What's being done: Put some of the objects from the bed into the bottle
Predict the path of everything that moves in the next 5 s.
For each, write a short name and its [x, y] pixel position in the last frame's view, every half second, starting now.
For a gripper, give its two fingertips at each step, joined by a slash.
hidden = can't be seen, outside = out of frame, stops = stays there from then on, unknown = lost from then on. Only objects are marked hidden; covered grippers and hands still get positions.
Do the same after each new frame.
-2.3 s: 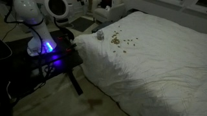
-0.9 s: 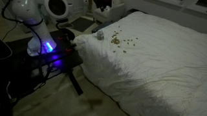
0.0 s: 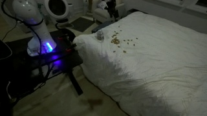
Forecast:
gripper: [117, 21]/[112, 18] [117, 25]/[112, 22] [117, 30]/[112, 26] [115, 34]/[111, 30] [117, 35]/[112, 32] [118, 38]/[113, 35] [119, 40]/[114, 38] [117, 42]/[113, 40] [117, 44]/[113, 41] [117, 45]/[114, 42] [116, 44]/[115, 43]

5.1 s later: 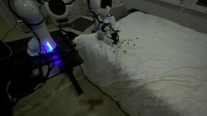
small brown nuts: [115, 43] [117, 40] [114, 35] [109, 30] [104, 26] [101, 27] [101, 28] [100, 30] [100, 31] [100, 35] [100, 37]
gripper: [117, 44]/[116, 43] [118, 41]/[118, 41] [114, 35]/[114, 35] [108, 29]/[108, 29] [104, 27]/[104, 27] [100, 27]/[99, 27] [99, 29]/[99, 29] [100, 31]/[99, 31] [100, 32]/[100, 31] stops

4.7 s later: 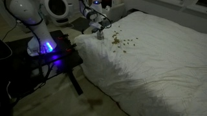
gripper: [101, 32]/[100, 32] [101, 31]/[101, 31] [102, 26]/[102, 26] [111, 23]/[111, 23] [116, 26]/[116, 26] [118, 30]/[116, 30] [120, 34]/[116, 32] [119, 38]/[114, 35] [119, 40]/[114, 38] [119, 42]/[114, 39] [118, 43]/[115, 41]

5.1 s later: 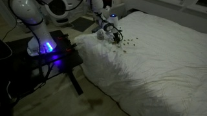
small brown nuts: [116, 42] [117, 43] [118, 42] [114, 37] [110, 32] [105, 29] [102, 28] [99, 28] [99, 30] [100, 31] [100, 33]
gripper: [118, 43]/[115, 41] [118, 42]/[117, 42] [118, 42]/[118, 42] [115, 36]/[114, 36] [110, 33]/[110, 33] [105, 29]/[105, 29] [101, 27]/[101, 27] [99, 28]/[99, 28] [99, 30]/[99, 30] [99, 32]/[99, 31] [101, 34]/[99, 33]

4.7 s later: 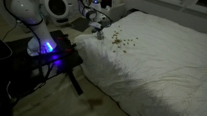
small brown nuts: [100, 32] [100, 33] [100, 35] [100, 37] stops
gripper: [100, 32]/[99, 32] [102, 33]/[99, 33] [100, 33]/[100, 33] [100, 31]/[100, 31] [102, 26]/[102, 26] [108, 24]/[108, 23] [114, 26]/[111, 25] [116, 28]/[111, 26] [118, 33]/[113, 30] [118, 38]/[114, 35] [120, 40]/[115, 37]

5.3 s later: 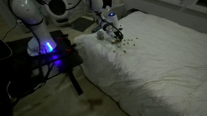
small brown nuts: [119, 41] [119, 41] [119, 42] [119, 42] [119, 41] [119, 39] [115, 31] [106, 27] [101, 25] [99, 26] [99, 27]
gripper: [121, 41]/[116, 38] [121, 42]/[116, 39] [121, 42]/[116, 39] [120, 42]/[118, 41] [119, 42]/[119, 41] [120, 39]/[120, 39] [115, 31]/[115, 31] [106, 28]/[106, 27] [101, 26]/[101, 26] [99, 27]/[98, 27] [99, 27]/[99, 27]

